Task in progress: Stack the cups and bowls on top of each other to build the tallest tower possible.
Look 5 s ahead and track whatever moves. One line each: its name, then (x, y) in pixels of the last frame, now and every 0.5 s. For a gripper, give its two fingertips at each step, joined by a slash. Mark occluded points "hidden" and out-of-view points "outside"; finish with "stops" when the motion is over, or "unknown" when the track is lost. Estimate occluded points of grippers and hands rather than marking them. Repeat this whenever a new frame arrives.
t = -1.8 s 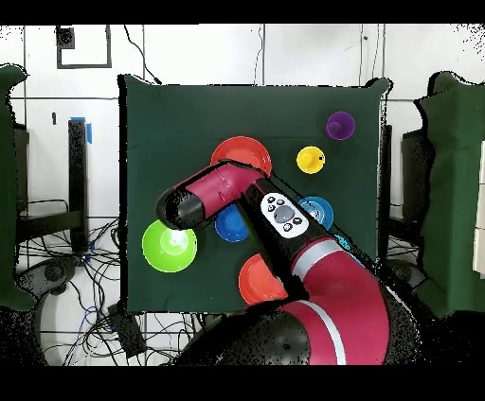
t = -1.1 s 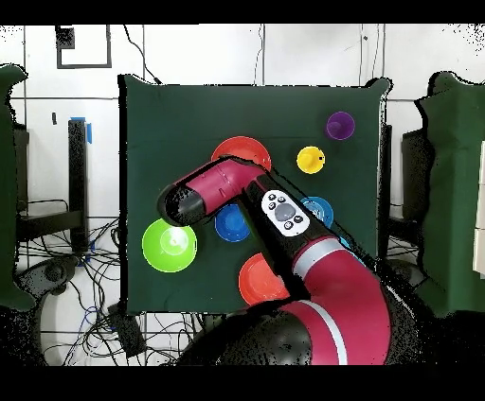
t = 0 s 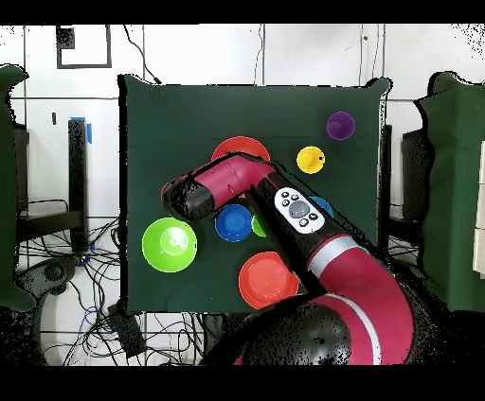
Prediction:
small red cup: (174, 192) (171, 187) (165, 189) (161, 190) (153, 185) (152, 180) (158, 168) (163, 155) (171, 153) (179, 154) (186, 154)
gripper: (183, 185)/(183, 185) (181, 178)/(181, 178) (176, 179)/(176, 179) (172, 181)/(172, 181) (165, 176)/(165, 176) (162, 171)/(162, 171) (168, 160)/(168, 160) (174, 148)/(174, 148) (182, 142)/(182, 142) (189, 144)/(189, 144) (195, 145)/(195, 145)

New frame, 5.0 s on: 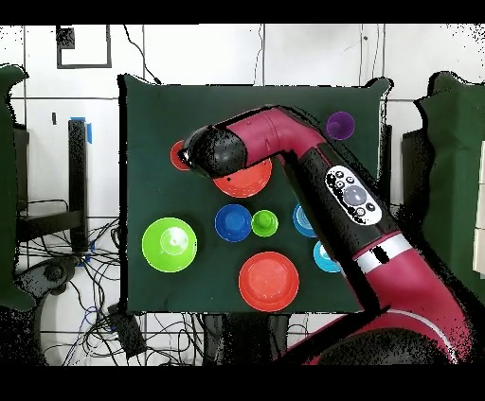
small red cup: (186, 154) (196, 148) (203, 145) (205, 151) (209, 158) (212, 158) (214, 155) (214, 152) (214, 146) (214, 146) (213, 150)
gripper: (198, 144)/(198, 144) (208, 138)/(208, 138) (215, 134)/(215, 134) (217, 143)/(217, 143) (219, 152)/(219, 152) (222, 150)/(222, 150) (223, 145)/(223, 145) (222, 142)/(222, 142) (223, 135)/(223, 135) (224, 137)/(224, 137) (222, 141)/(222, 141)

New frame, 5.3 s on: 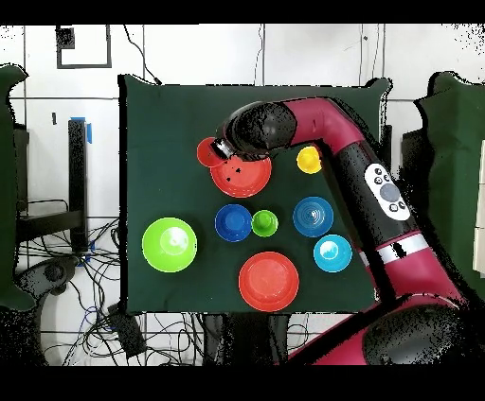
small red cup: (211, 152) (219, 147) (220, 146) (218, 144) (218, 141) (217, 140) (210, 142) (208, 143) (215, 142) (227, 141) (232, 142)
gripper: (221, 142)/(221, 142) (231, 136)/(231, 136) (231, 136)/(231, 136) (228, 134)/(228, 134) (228, 129)/(228, 129) (228, 129)/(228, 129) (218, 131)/(218, 131) (218, 132)/(218, 132) (225, 131)/(225, 131) (238, 131)/(238, 131) (242, 132)/(242, 132)

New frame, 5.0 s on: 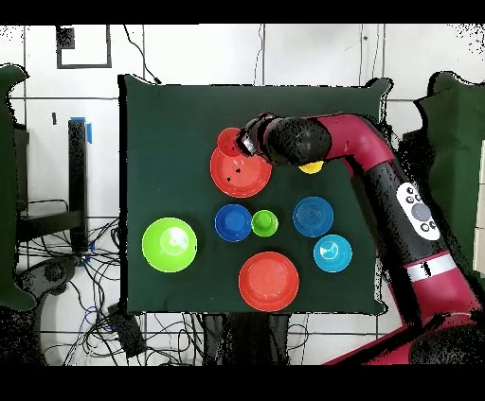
small red cup: (232, 142) (231, 146) (231, 147) (228, 151) (226, 154) (227, 156) (230, 157) stops
gripper: (242, 132)/(242, 132) (241, 136)/(241, 136) (241, 137)/(241, 137) (236, 141)/(236, 141) (233, 144)/(233, 144) (235, 145)/(235, 145) (238, 146)/(238, 146) (233, 151)/(242, 141) (229, 152)/(239, 141) (231, 147)/(241, 136) (224, 133)/(234, 121)

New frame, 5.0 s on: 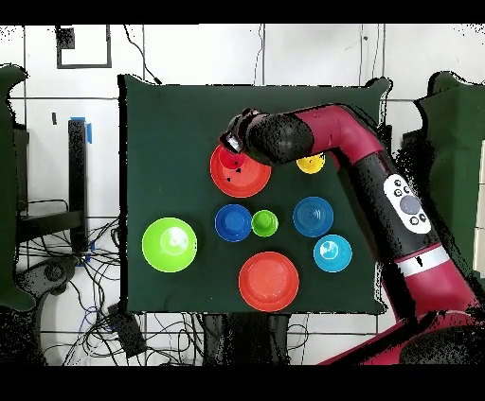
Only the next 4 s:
gripper: (223, 133)/(234, 121) (205, 128)/(216, 115) (198, 133)/(208, 120) (195, 134)/(206, 120) (196, 130)/(206, 116) (200, 120)/(210, 106) (210, 109)/(218, 93) (221, 101)/(230, 84) (234, 103)/(243, 85)

